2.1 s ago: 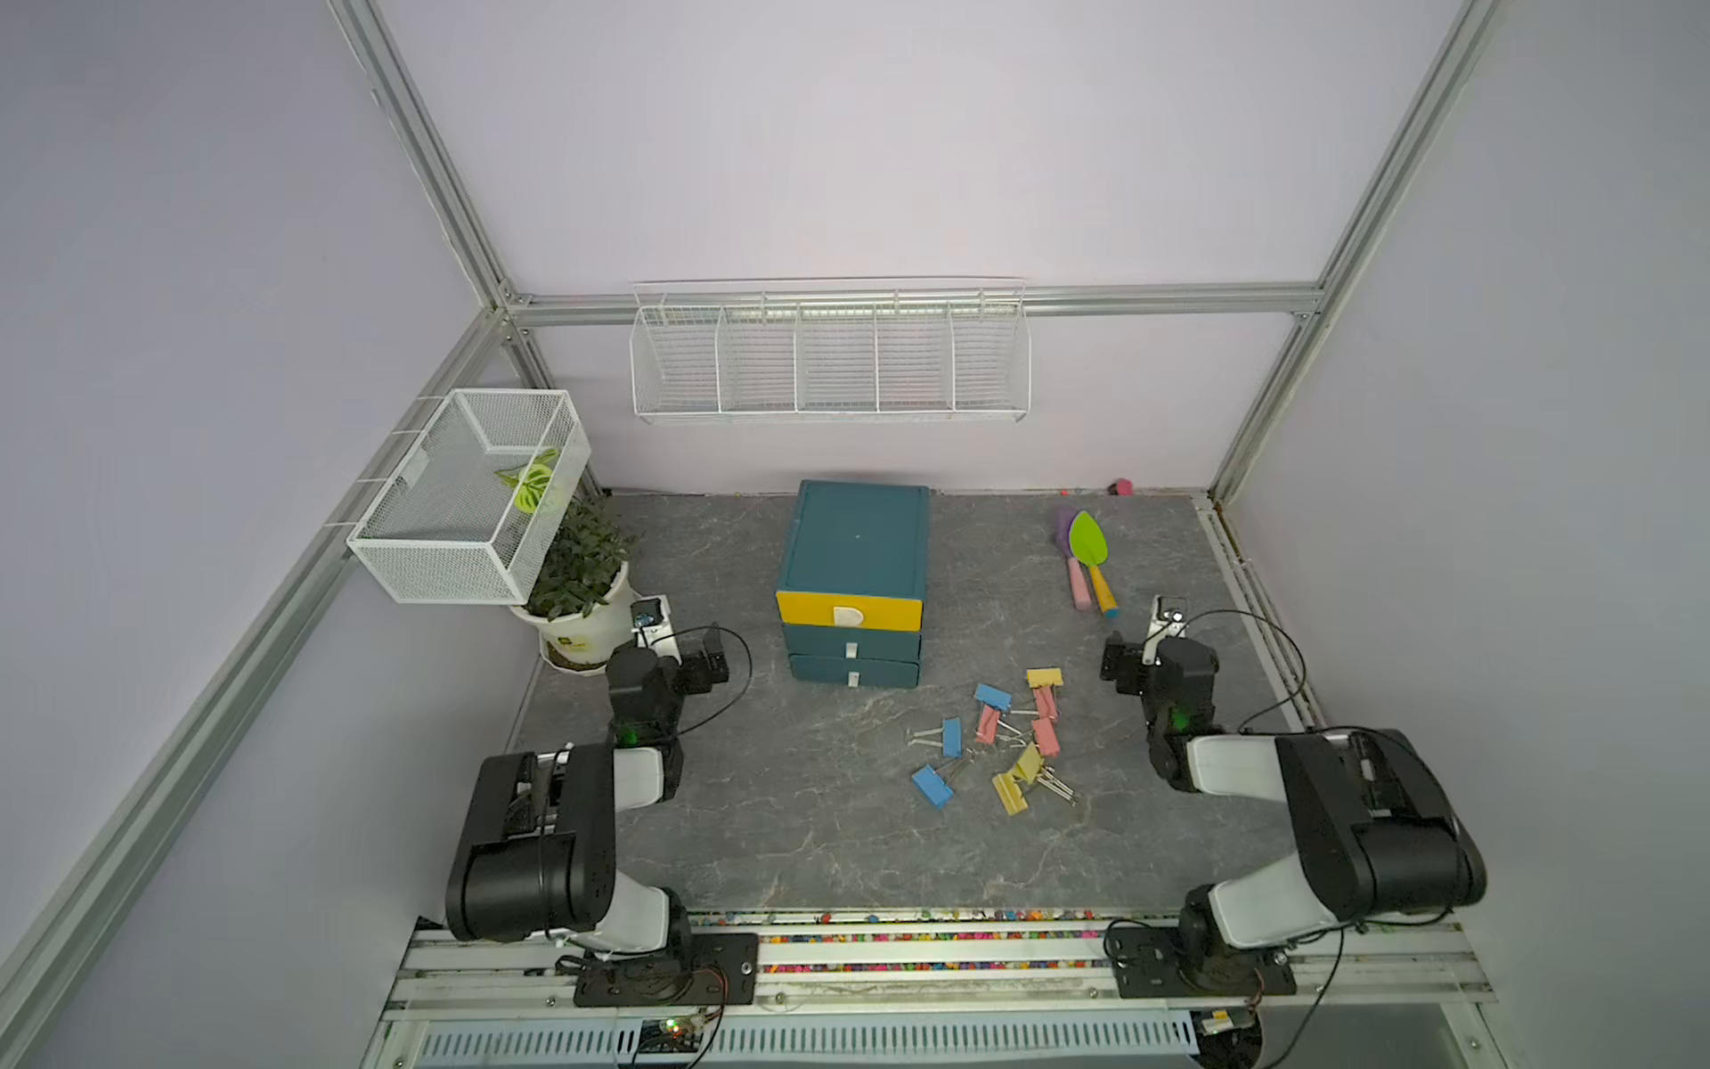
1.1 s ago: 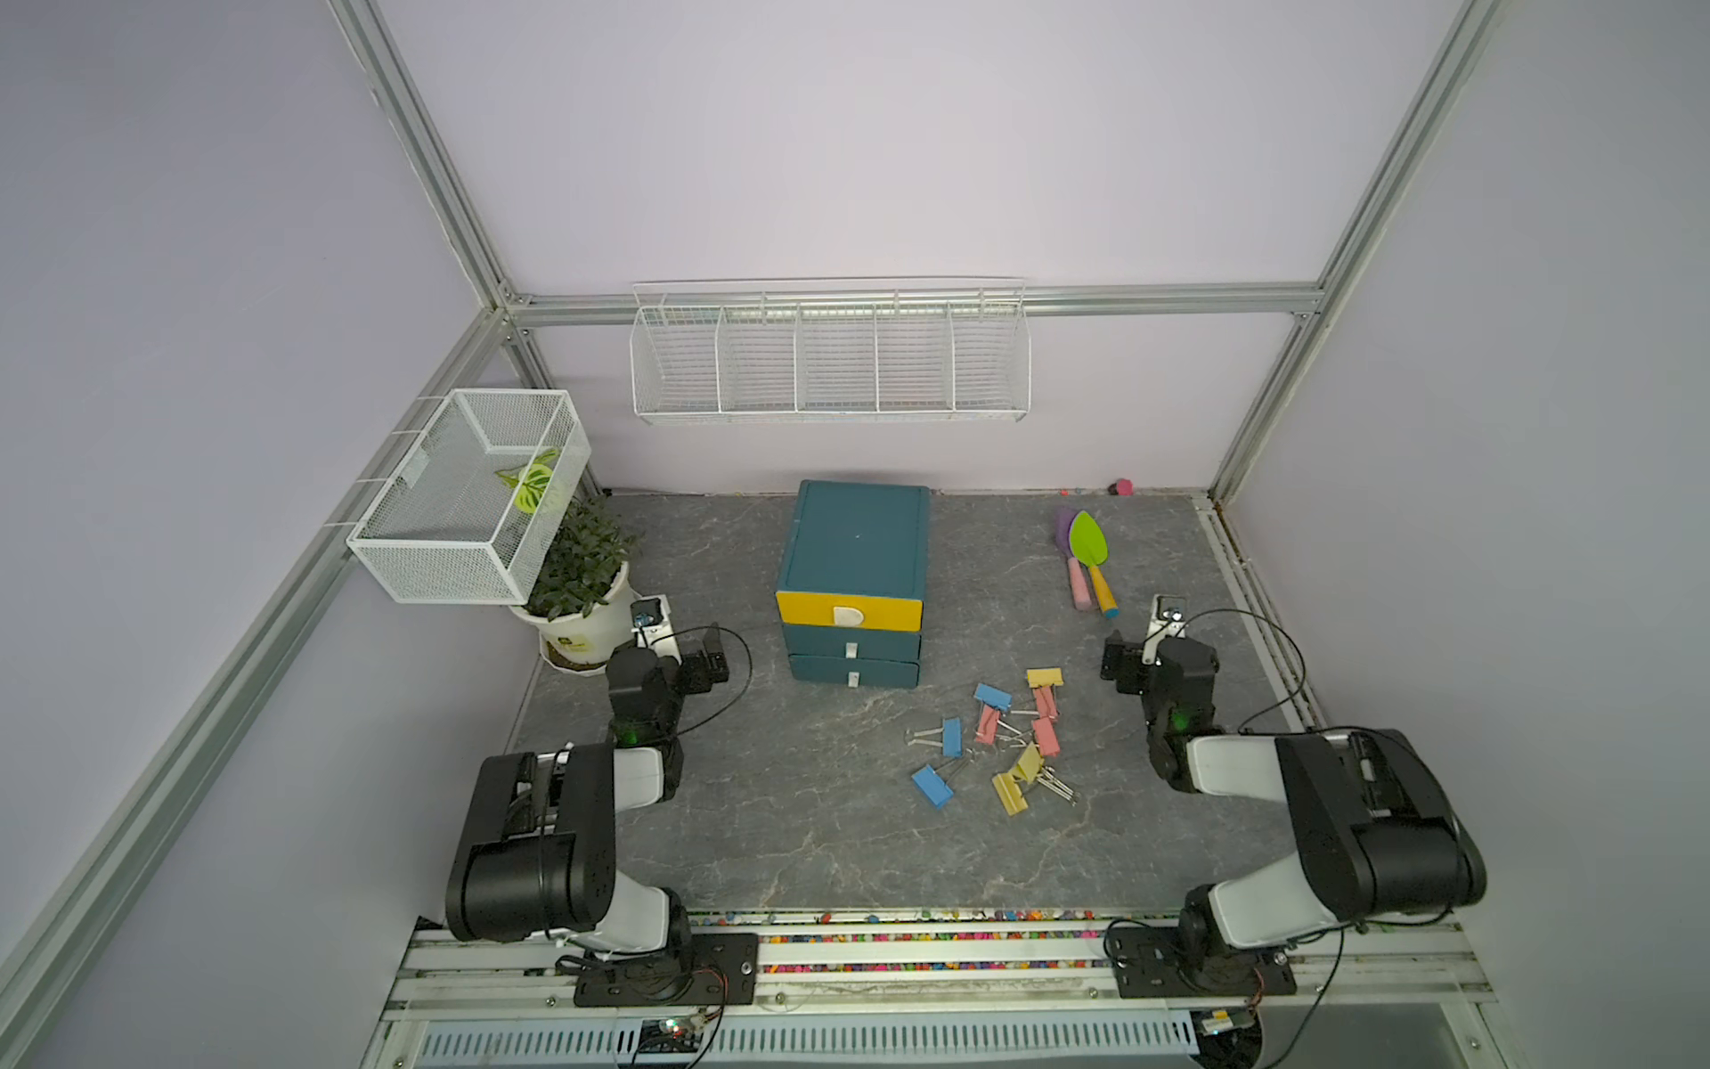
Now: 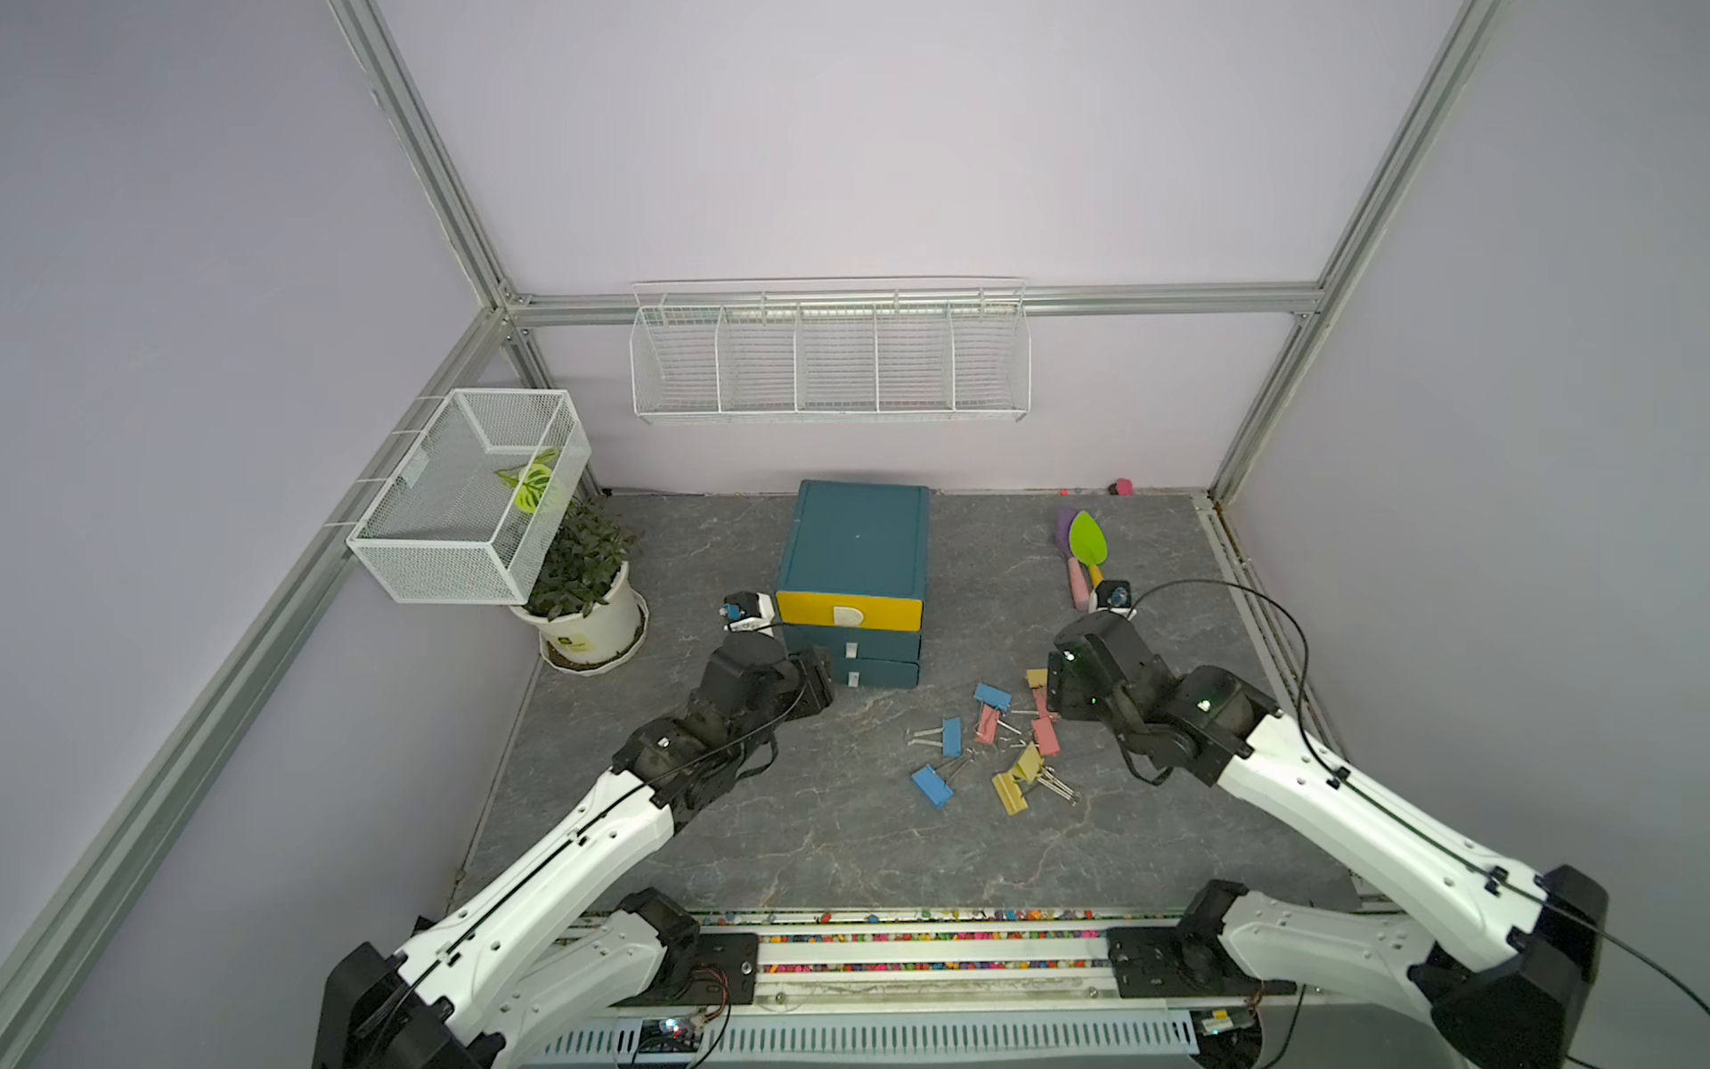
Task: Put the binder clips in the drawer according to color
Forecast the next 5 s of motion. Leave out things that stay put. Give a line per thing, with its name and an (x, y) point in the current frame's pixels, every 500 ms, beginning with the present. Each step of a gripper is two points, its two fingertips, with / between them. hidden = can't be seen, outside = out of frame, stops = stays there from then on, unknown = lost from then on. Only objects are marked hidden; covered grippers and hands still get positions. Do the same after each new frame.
yellow drawer: (855, 572) (855, 572) (855, 572) (855, 572) (855, 572) (849, 593) (835, 618) (820, 642) stops
robot's left gripper: (789, 665)/(831, 654) (817, 629)/(865, 623) (822, 620)/(870, 618) (829, 617)/(872, 617) (836, 615)/(864, 617) (830, 638)/(860, 640) (806, 679)/(836, 680) (793, 701)/(823, 701) (787, 708)/(817, 710) (784, 703)/(819, 705) (762, 701)/(813, 702)
robot's right gripper: (1056, 667)/(1118, 670) (1056, 667)/(1119, 665) (1056, 666)/(1120, 665) (1056, 667)/(1120, 665) (1056, 669)/(1120, 667) (1055, 675)/(1118, 673) (1036, 700)/(1094, 695) (997, 744)/(1053, 736) (981, 758)/(1035, 758) (982, 758)/(1038, 760) (977, 768)/(1035, 777)

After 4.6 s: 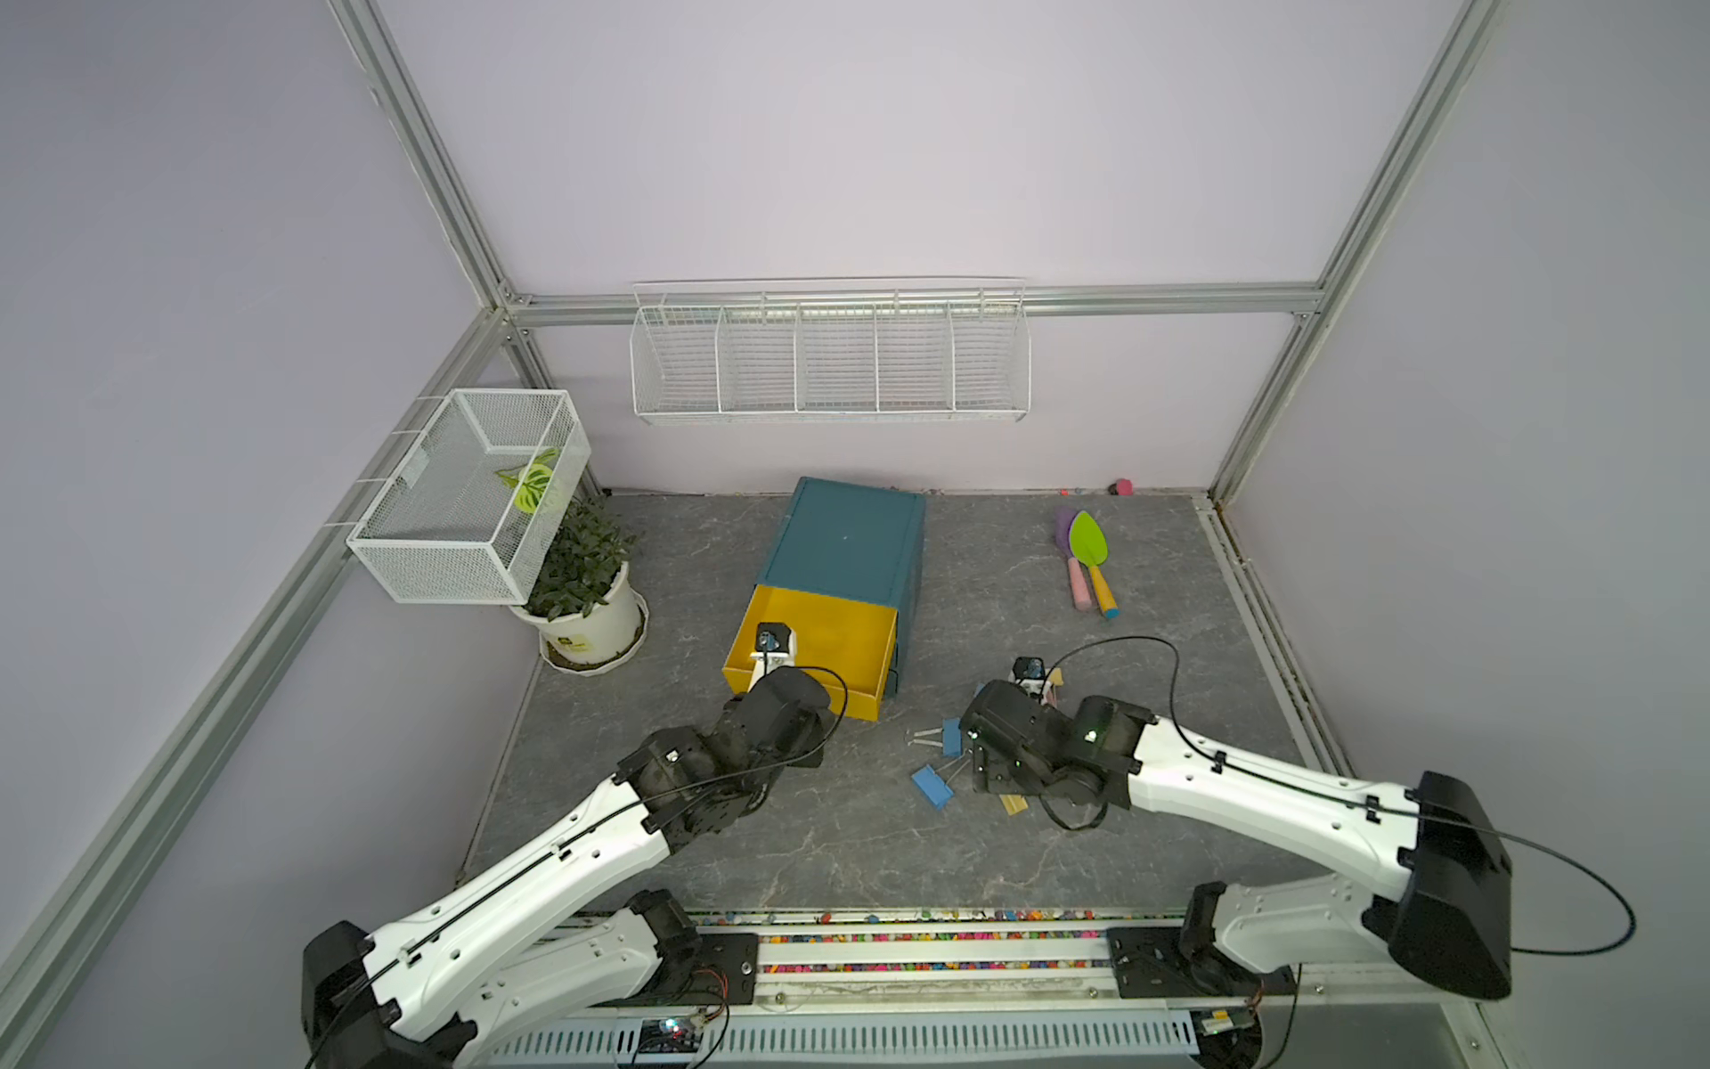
robot's left gripper: (776, 702)/(817, 705) (759, 703)/(812, 704) (734, 712)/(803, 708) (711, 719)/(781, 711) stops
robot's right gripper: (981, 760)/(1040, 763) (981, 768)/(1037, 779) (978, 772)/(1033, 794) (930, 779)/(984, 816) (914, 769)/(963, 815) (911, 771)/(950, 810) (923, 773)/(950, 802) (957, 691)/(994, 709) (831, 637)/(873, 628) (826, 657)/(872, 644) (851, 648)/(908, 634)

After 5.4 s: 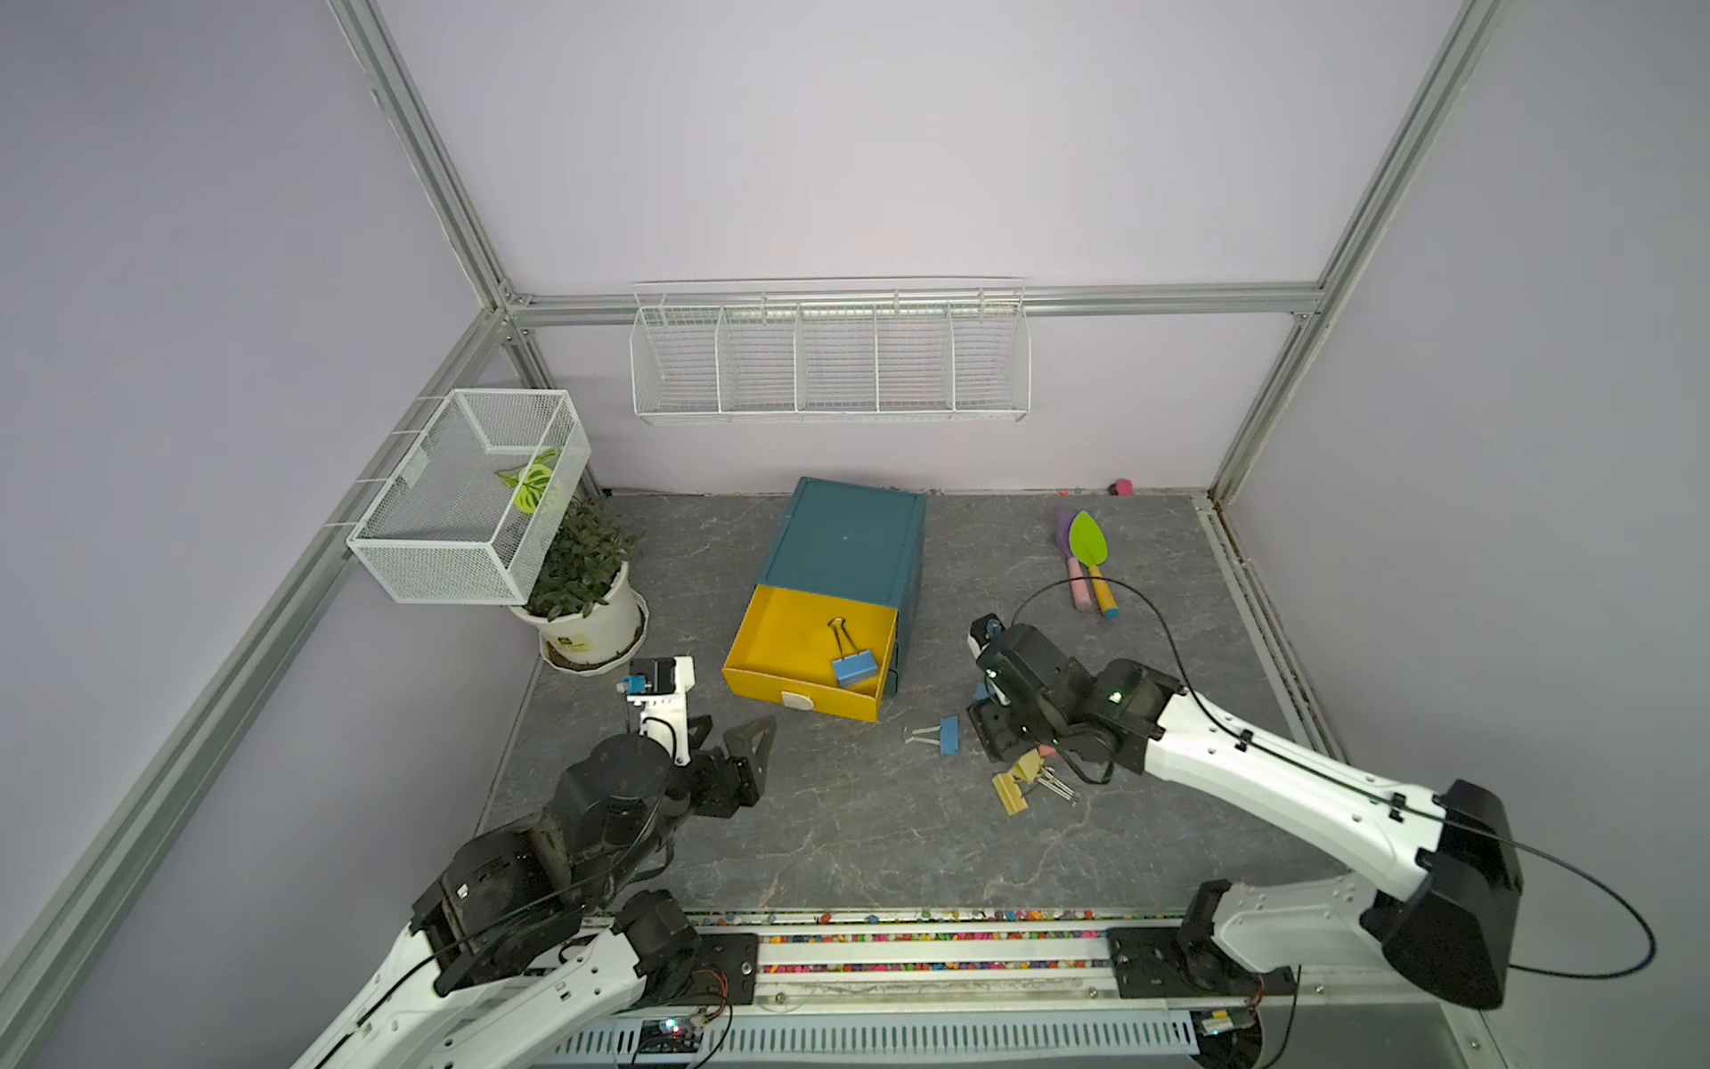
blue binder clip: (946, 738) (946, 738) (946, 738) (943, 736) (939, 735) (938, 736) (942, 738) (950, 709) (908, 657) (849, 642) (842, 642)
robot's right gripper: (975, 723)/(1019, 699) (966, 760)/(995, 704) (948, 763)/(949, 699) (959, 782)/(954, 721) (952, 770)/(948, 707) (948, 758)/(944, 714) (948, 754)/(945, 720) (967, 726)/(974, 689) (905, 660)/(921, 620) (854, 660)/(875, 617) (863, 637)/(906, 589)

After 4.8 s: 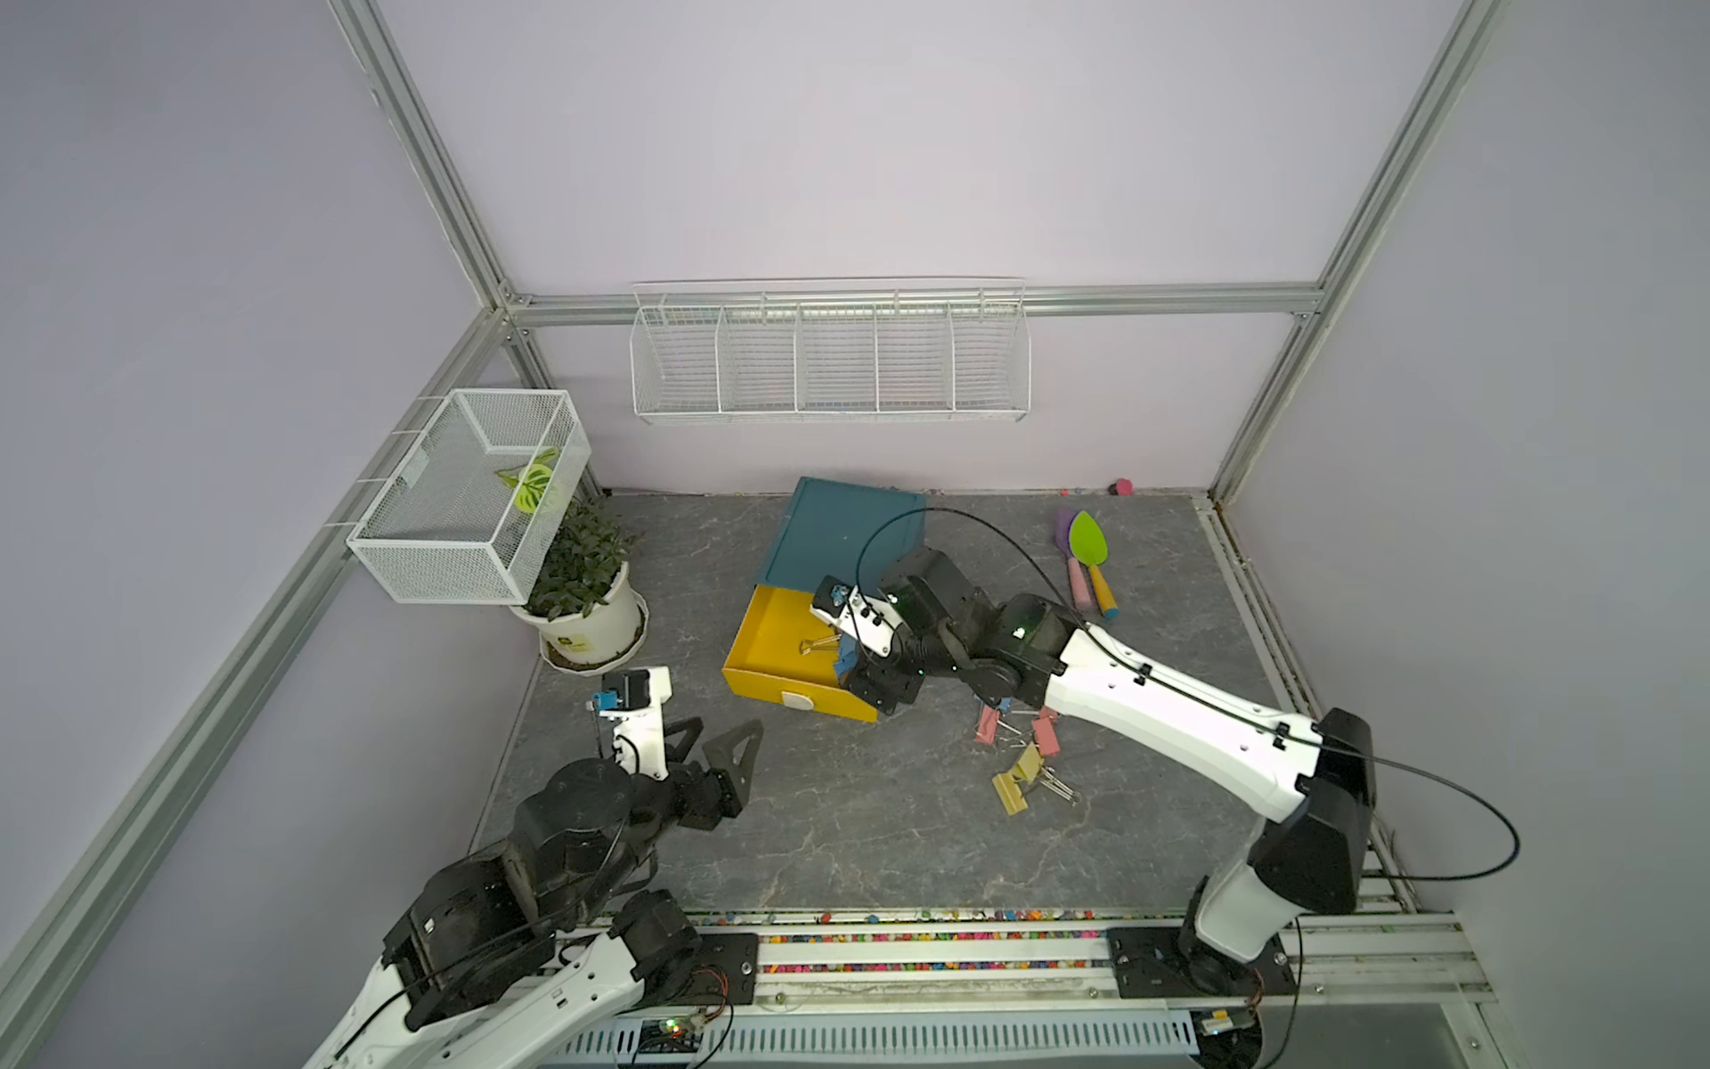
blue binder clip: hidden (994, 700) hidden hidden hidden hidden hidden hidden hidden (788, 649) (791, 648)
robot's left gripper: (702, 721)/(761, 725) (702, 721)/(761, 725) (702, 721)/(763, 724) (702, 721)/(763, 724) (702, 721)/(763, 724) (702, 721)/(763, 724) (703, 721)/(763, 725) (704, 721)/(764, 725) (703, 721)/(764, 724) (726, 717)/(787, 721) (769, 708)/(820, 711)
robot's right gripper: (843, 678)/(874, 614) (973, 612)/(1030, 598) (974, 671)/(1036, 683) (971, 672)/(1024, 690) (970, 691)/(1016, 708) (976, 693)/(1009, 706) (988, 676)/(1023, 689) (877, 608)/(916, 597) (777, 630)/(808, 607) (775, 642)/(822, 606) (896, 638)/(940, 613)

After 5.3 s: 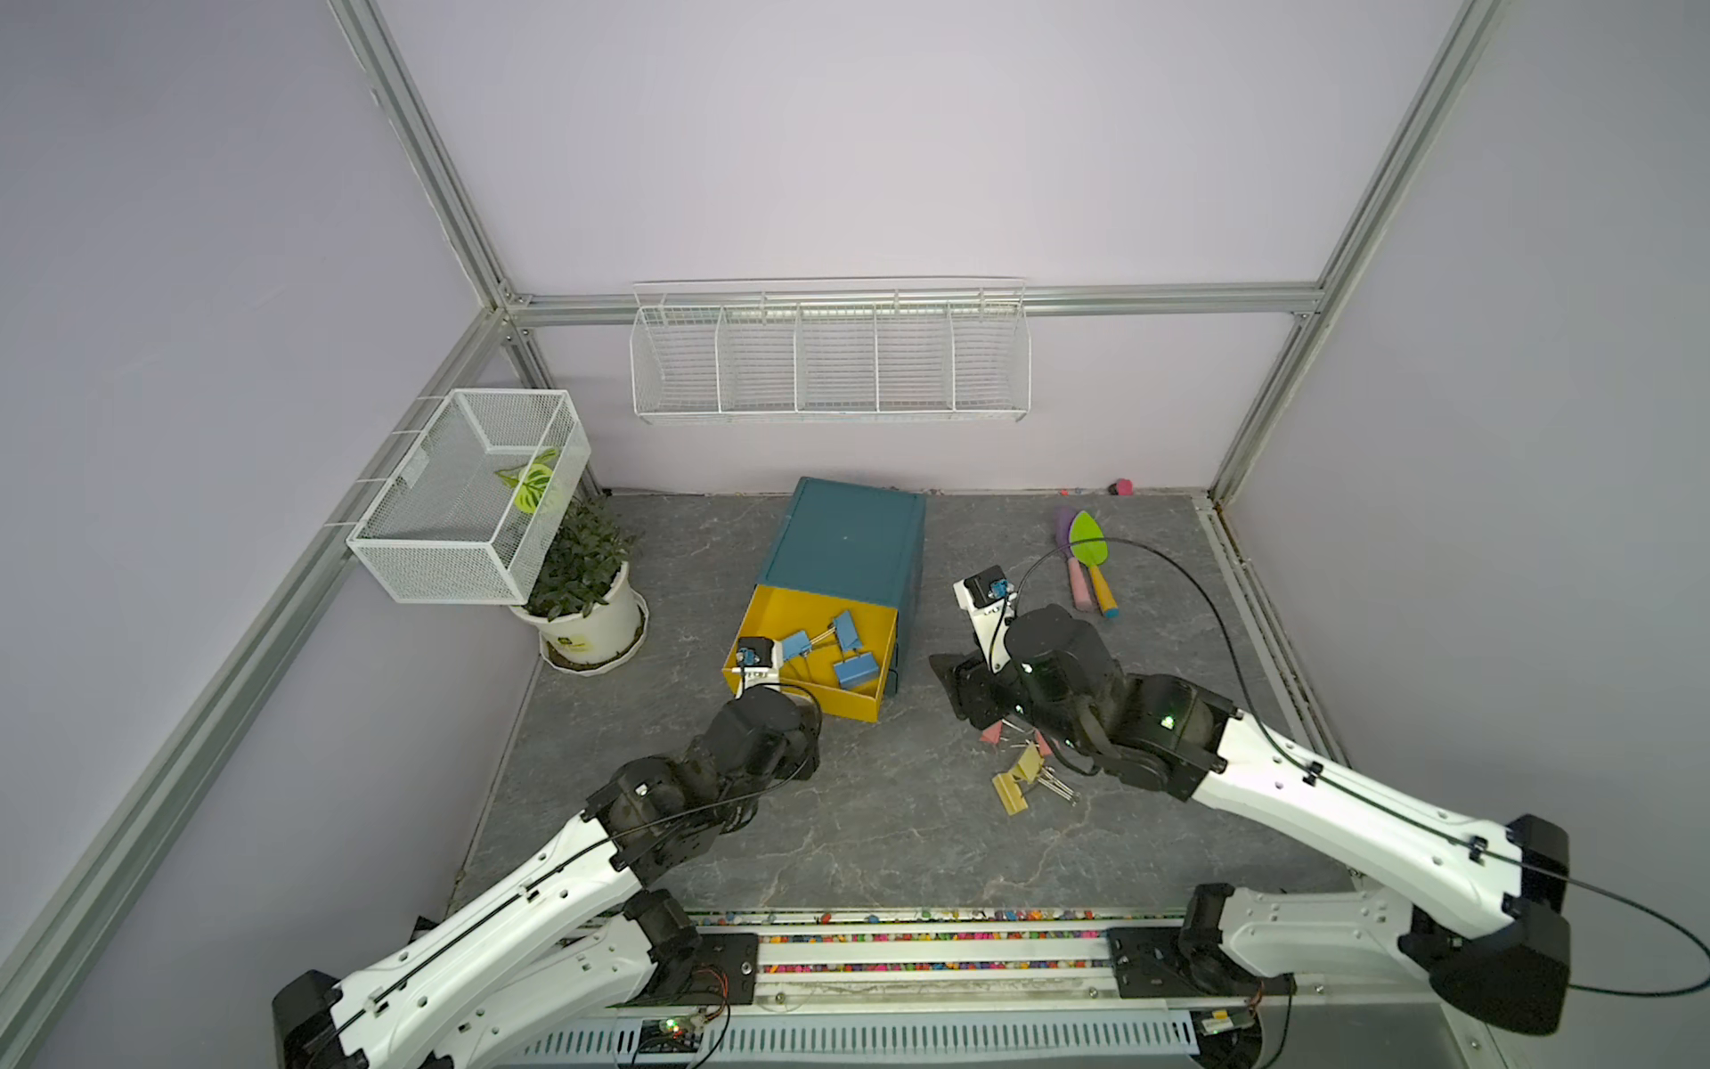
yellow drawer: (812, 649) (812, 647) (815, 630) (828, 600) (839, 573) stops
blue binder clip: (852, 663) (852, 661) (854, 646) (863, 623) hidden hidden hidden hidden hidden hidden hidden
blue binder clip: (842, 633) (842, 631) (843, 618) (850, 599) hidden hidden hidden hidden hidden hidden hidden
blue binder clip: (794, 647) (794, 644) (797, 628) (810, 604) hidden hidden hidden hidden hidden hidden hidden
robot's left gripper: (772, 709)/(818, 710) (781, 697)/(815, 699) (786, 679)/(816, 680) (806, 644)/(832, 645) (818, 611)/(843, 612) (821, 606)/(853, 607) (802, 650)/(830, 646) (810, 669)/(829, 653) (821, 659)/(832, 638) (826, 655)/(832, 643) (831, 647)/(832, 645)
robot's right gripper: (931, 660)/(973, 637) (936, 652)/(978, 631) (942, 655)/(983, 635) (946, 658)/(988, 639) (953, 659)/(994, 640) (955, 662)/(995, 644) (970, 667)/(1010, 651) stops

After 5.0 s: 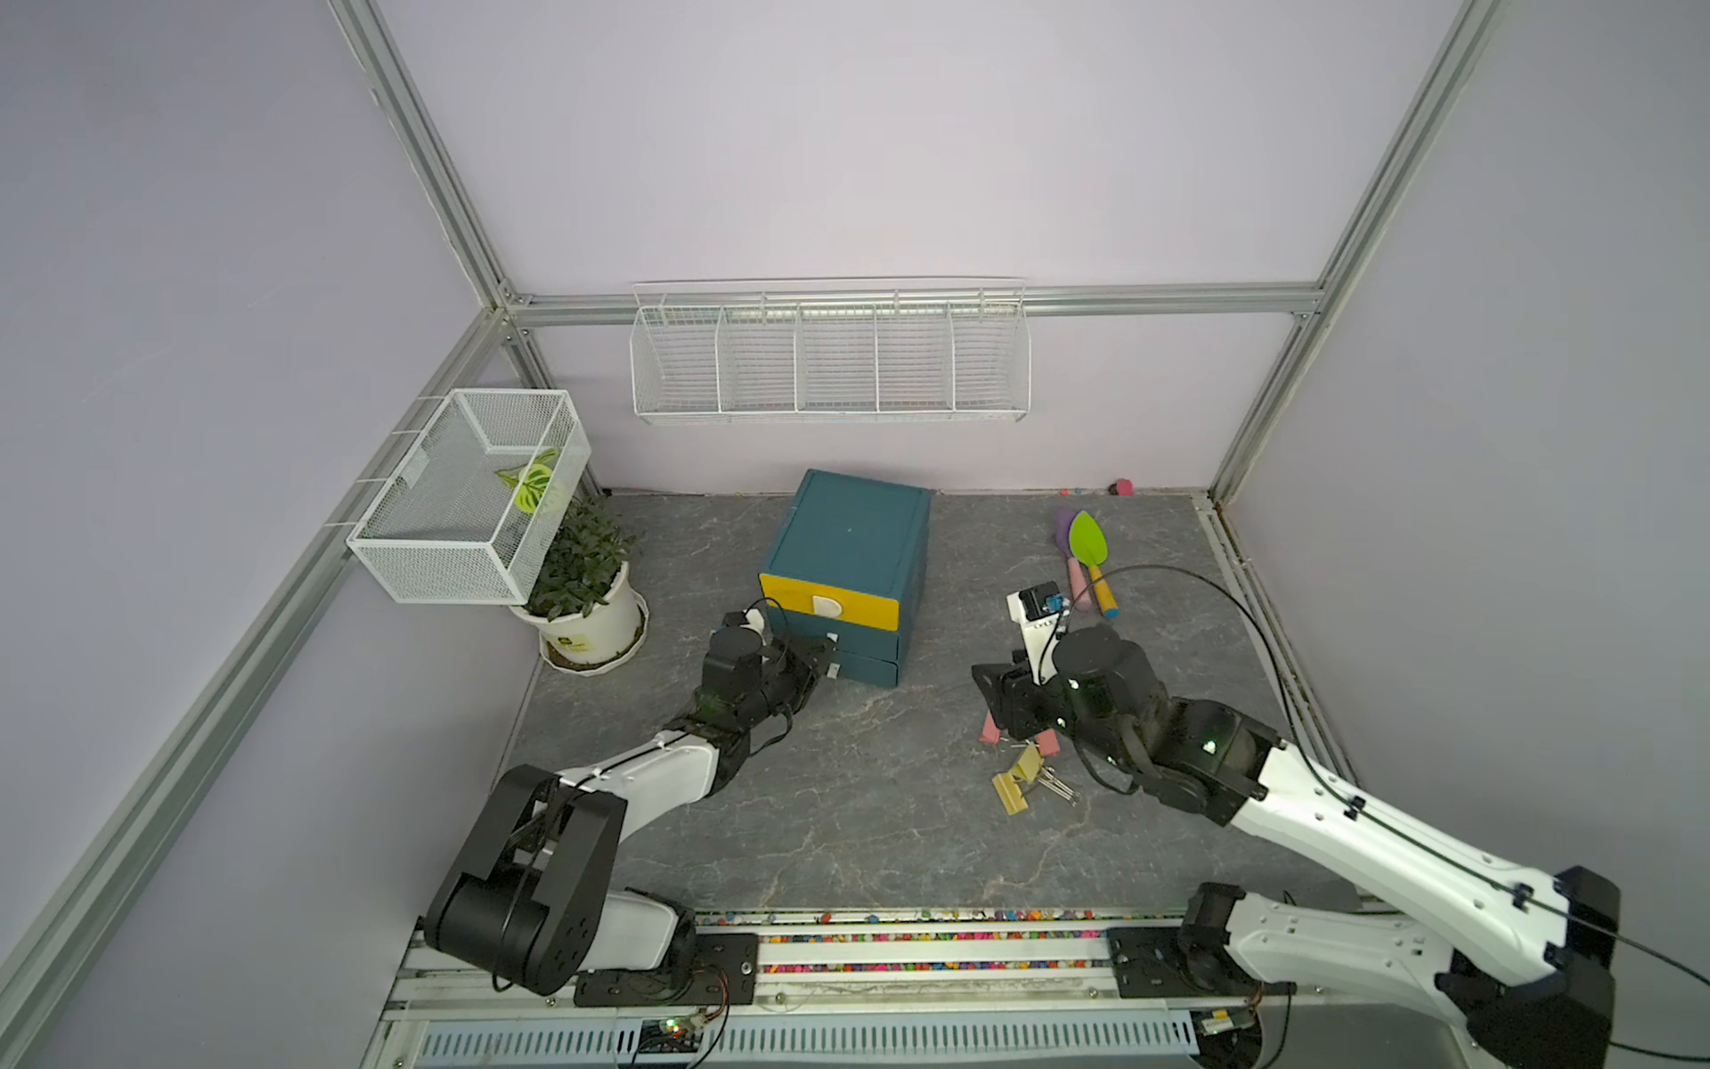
teal drawer: (842, 604) (835, 621) (819, 660) stops
robot's left gripper: (831, 647)/(832, 645) (818, 670)/(819, 669) (799, 714)/(800, 712) (798, 720)/(799, 719) (791, 738)/(804, 720) (760, 745)/(787, 718) (733, 721)/(768, 695) (725, 705)/(767, 686) stops
robot's right gripper: (973, 670)/(1013, 656) (984, 683)/(1024, 670) (1002, 699)/(1044, 690) (1002, 701)/(1048, 694) (1011, 730)/(1068, 740) (1022, 763)/(1068, 793) (1009, 764)/(1049, 797) (1012, 761)/(1046, 793) (1008, 758)/(1037, 789) stops

